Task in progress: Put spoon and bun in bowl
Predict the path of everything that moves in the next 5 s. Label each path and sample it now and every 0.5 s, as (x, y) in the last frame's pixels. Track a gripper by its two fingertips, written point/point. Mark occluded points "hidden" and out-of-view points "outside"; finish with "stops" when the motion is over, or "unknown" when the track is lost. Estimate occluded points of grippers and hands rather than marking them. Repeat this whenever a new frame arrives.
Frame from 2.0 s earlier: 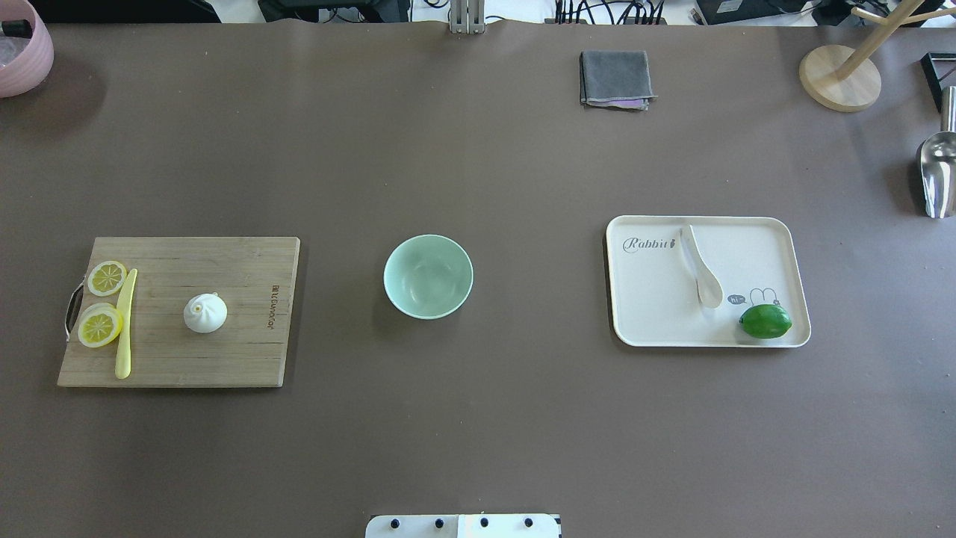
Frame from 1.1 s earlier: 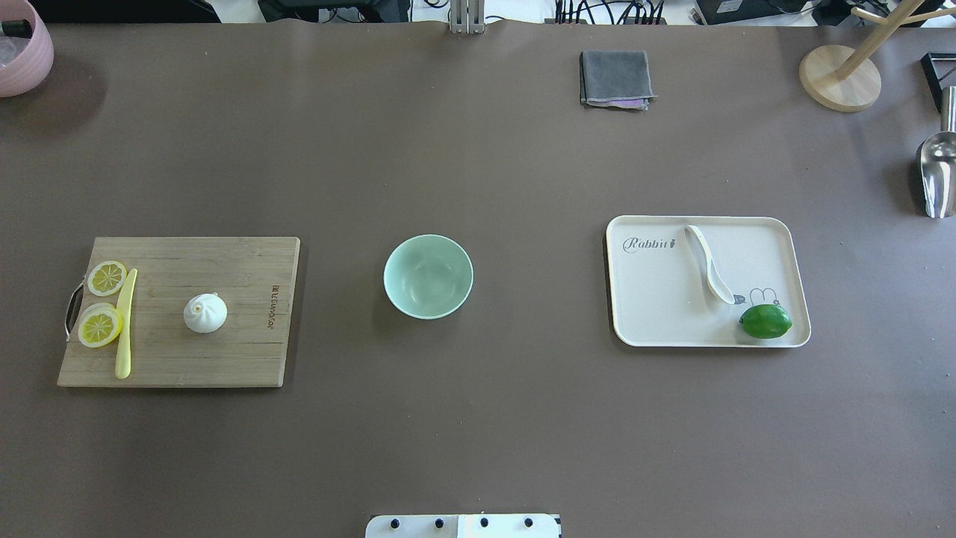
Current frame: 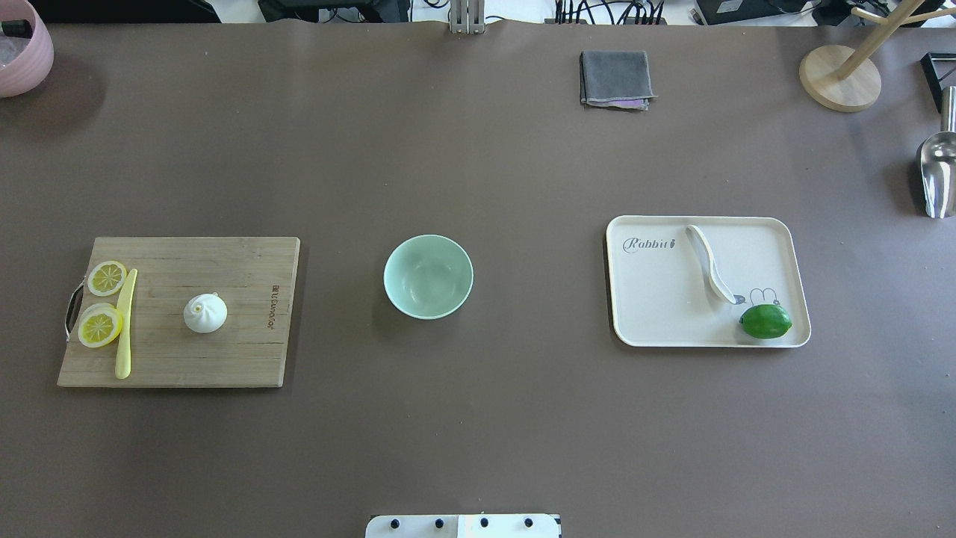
white ceramic spoon: (711, 267) (711, 267) (709, 269) (707, 270) (709, 269) (711, 268) (708, 271) (708, 270) (711, 269) (668, 238) (615, 217)
robot's left gripper: outside outside outside outside/(15, 144) outside/(44, 154) (35, 145)/(85, 160) (61, 146)/(109, 161) (71, 146)/(118, 162) (73, 146)/(120, 162) (94, 158)/(141, 173) (110, 217)/(158, 231)
robot's right gripper: outside (945, 173)/outside (844, 175)/(896, 166) (747, 190)/(796, 179) (687, 214)/(736, 205) (670, 238)/(718, 228) (671, 252)/(718, 242) (678, 255)/(711, 248) (686, 248)/(694, 246) (656, 213)/(665, 213) (605, 191)/(615, 193)

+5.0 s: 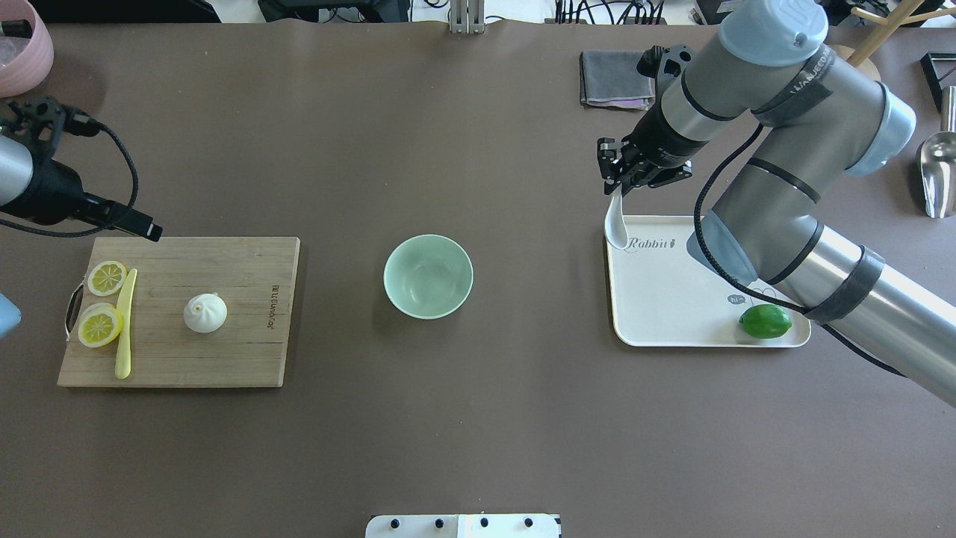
white ceramic spoon: (615, 217) (566, 225) (533, 230) (504, 241) (465, 254) (439, 248) (427, 271) stops
white steamed bun: (205, 312) (205, 312) (205, 312) (211, 308) (200, 284) (206, 277) (235, 263) (330, 251) (391, 275) (444, 296) (444, 296)
robot's left gripper: (110, 217)/(158, 231) (157, 273)/(205, 284) (184, 301)/(228, 311) (202, 301)/(216, 304) (192, 279)/(201, 280) (197, 274)/(203, 275) (228, 259)/(233, 259) (333, 245)/(338, 244) (418, 248)/(424, 248) (405, 242)/(441, 239) (312, 203)/(364, 211)
robot's right gripper: (605, 191)/(615, 193) (555, 194)/(565, 197) (523, 199)/(533, 201) (500, 209)/(510, 211) (461, 219)/(472, 221) (437, 211)/(447, 213) (424, 217)/(456, 225) (481, 205)/(537, 218) (588, 208)/(645, 213) (666, 202)/(723, 207) (782, 208)/(837, 203)

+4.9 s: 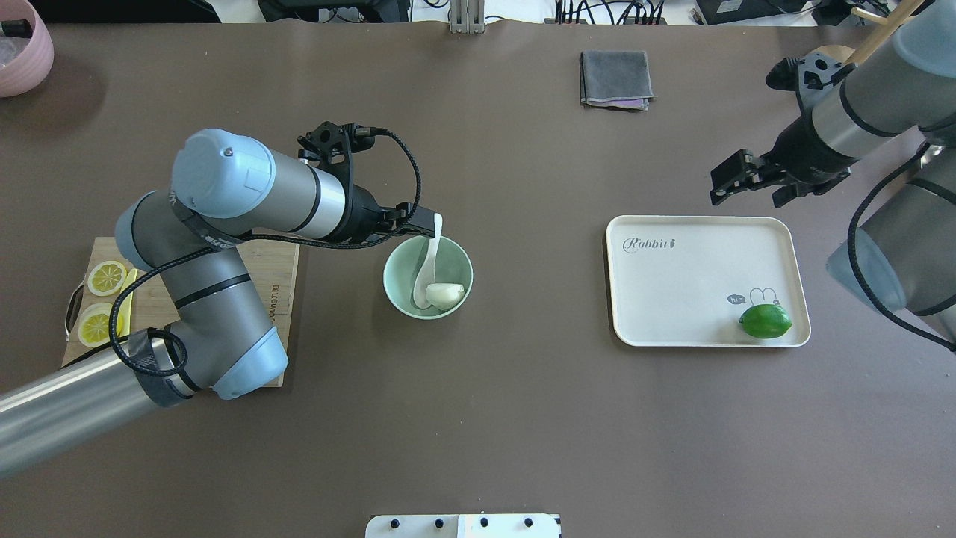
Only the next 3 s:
robot's left gripper: (349, 221)/(400, 223) (194, 151)/(248, 167) outside/(2, 102) outside outside outside outside
robot's right gripper: (746, 205)/(802, 203) (860, 209)/(914, 199) outside outside outside outside outside

